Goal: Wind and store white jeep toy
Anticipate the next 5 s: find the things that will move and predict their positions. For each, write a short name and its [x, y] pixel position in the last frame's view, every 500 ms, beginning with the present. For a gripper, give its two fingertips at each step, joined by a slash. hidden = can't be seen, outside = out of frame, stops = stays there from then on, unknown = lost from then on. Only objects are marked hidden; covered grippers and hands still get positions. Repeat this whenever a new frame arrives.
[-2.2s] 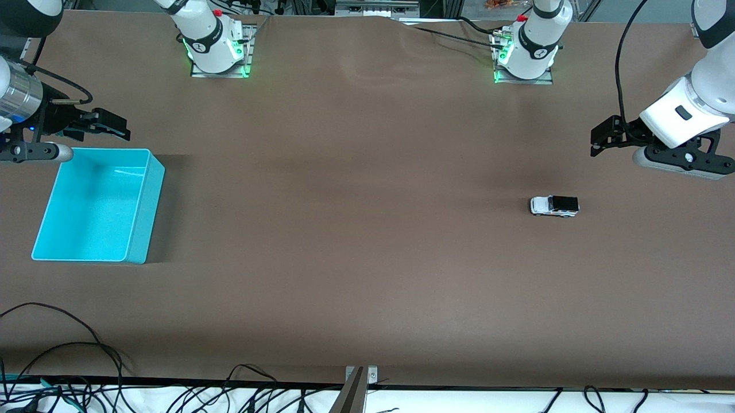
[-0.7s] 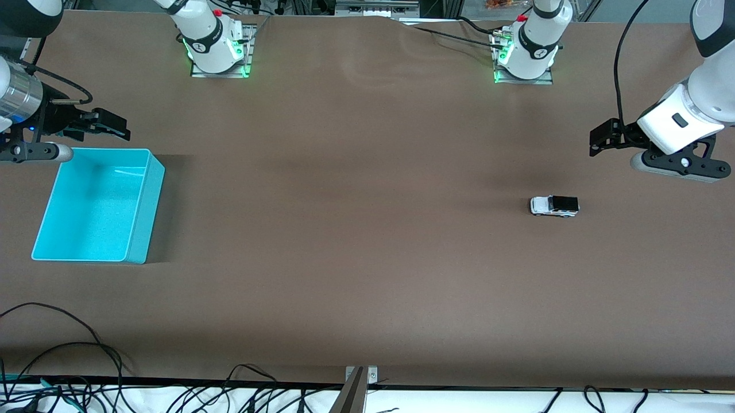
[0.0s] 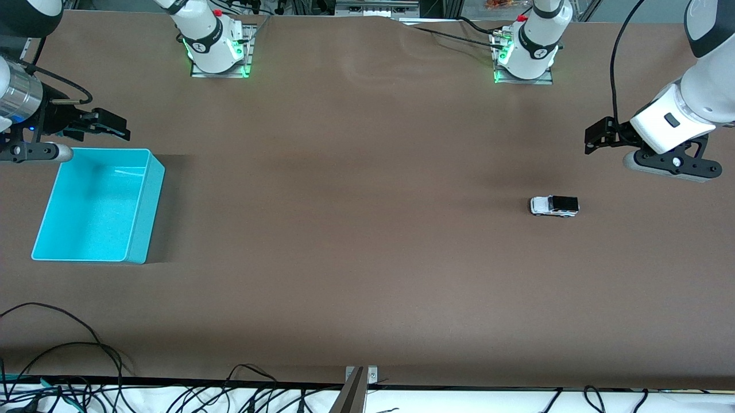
robot's left gripper: [589, 149]/[633, 157] [589, 149]/[633, 157] [589, 149]/[633, 157] [589, 149]/[633, 157] [589, 149]/[633, 157] [589, 148]/[632, 157] [586, 147]/[627, 162] [588, 143]/[624, 167] [597, 159]/[620, 192] [578, 182]/[588, 213] [577, 191]/[581, 222]
robot's right gripper: [84, 137]/[126, 136] [84, 137]/[126, 136] [84, 137]/[126, 136] [84, 137]/[126, 136] [84, 137]/[126, 136] [89, 138]/[132, 136] [96, 138]/[139, 135] [91, 138]/[134, 136] [69, 140]/[110, 139] [78, 141]/[118, 139] [84, 140]/[125, 140]

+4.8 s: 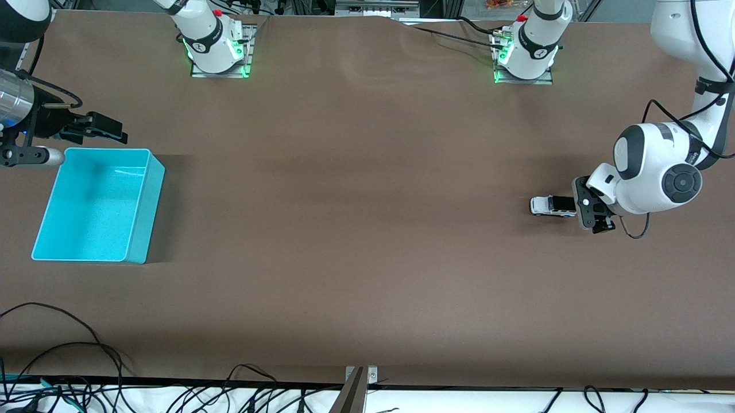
white jeep toy: [555, 206] [555, 206] [555, 206] [555, 206] [554, 205] [569, 204] [589, 205] [608, 205] [623, 206] [636, 206] [650, 206]
robot's left gripper: [581, 191]/[587, 222] [573, 190]/[575, 221] [564, 189]/[566, 218] [557, 192]/[558, 215] [555, 196]/[556, 212] [563, 197]/[564, 212] [581, 198]/[583, 213] [608, 198]/[610, 213] [639, 198]/[641, 213] [653, 198]/[655, 213] [653, 198]/[655, 214]

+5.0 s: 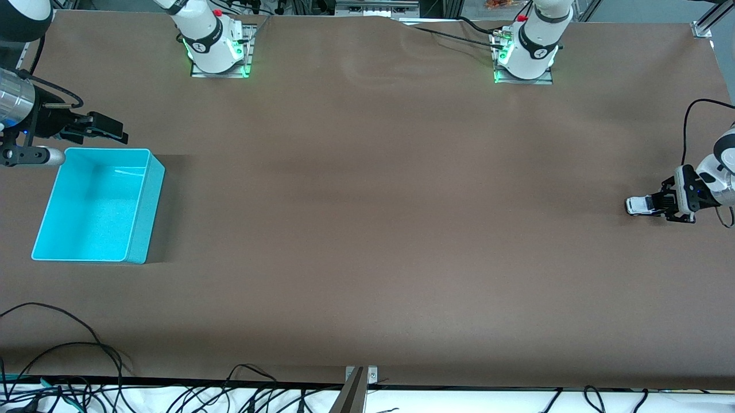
white jeep toy: [650, 206] [658, 206] [652, 206] [611, 205] [526, 204] [414, 204] [321, 205] [241, 207] [176, 209] stops
robot's left gripper: [653, 198]/[655, 214] [662, 198]/[664, 214] [663, 195]/[665, 218] [679, 192]/[682, 224] [663, 193]/[668, 228] [627, 178]/[634, 213] [619, 167]/[630, 201] [595, 145]/[615, 179] [587, 142]/[620, 169] [583, 143]/[622, 163] [580, 146]/[622, 159]
robot's right gripper: [84, 140]/[124, 140] [84, 140]/[124, 140] [86, 140]/[126, 139] [87, 140]/[128, 139] [85, 142]/[126, 141] [79, 147]/[120, 146] [75, 148]/[118, 147] [77, 149]/[120, 148] [89, 154]/[132, 152] [106, 172]/[144, 156] [133, 197]/[158, 169]

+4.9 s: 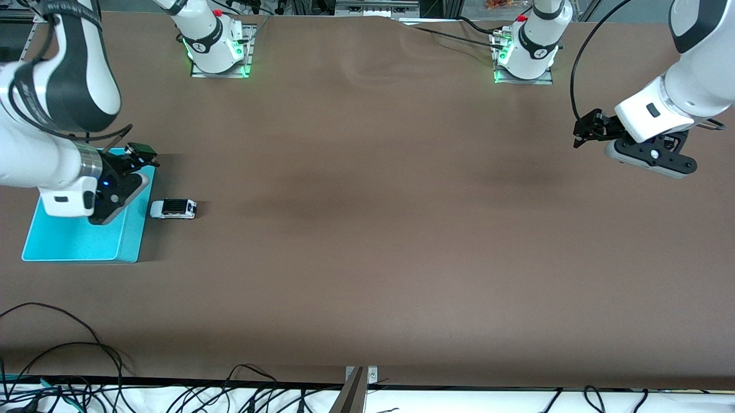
white jeep toy: [173, 209] [173, 209] [173, 209] [173, 209] [172, 209] [175, 210] [176, 215] [150, 215] [100, 200] [91, 190] [96, 189]
robot's left gripper: [578, 143]/[620, 157] [579, 148]/[621, 159] [587, 149]/[631, 155] [598, 148]/[642, 153] stops
robot's right gripper: [127, 191]/[155, 164] [153, 213]/[168, 181] [165, 217]/[173, 187] [166, 223]/[172, 194] [171, 222]/[175, 195] [176, 217]/[178, 202] [177, 223]/[178, 207] [151, 224]/[153, 206] [98, 209]/[100, 191] [80, 195]/[81, 178] [102, 198]/[103, 183]

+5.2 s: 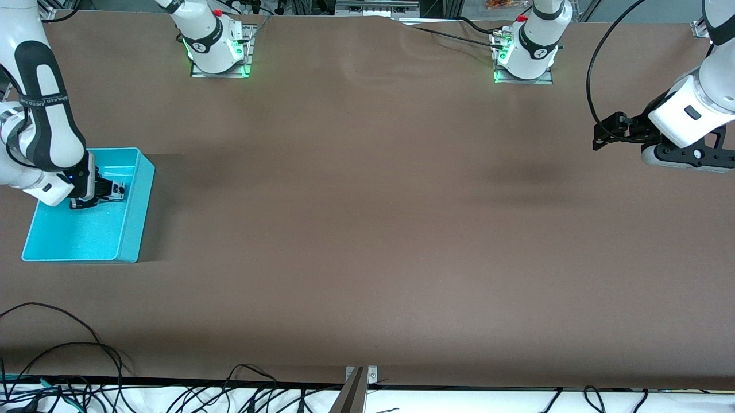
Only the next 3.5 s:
robot's right gripper: [105, 198]/[106, 183] [107, 197]/[107, 182] [104, 205]/[106, 177] [86, 207]/[88, 175] [75, 203]/[85, 167] [75, 195]/[103, 167] [82, 186]/[120, 167] [84, 174]/[128, 160]

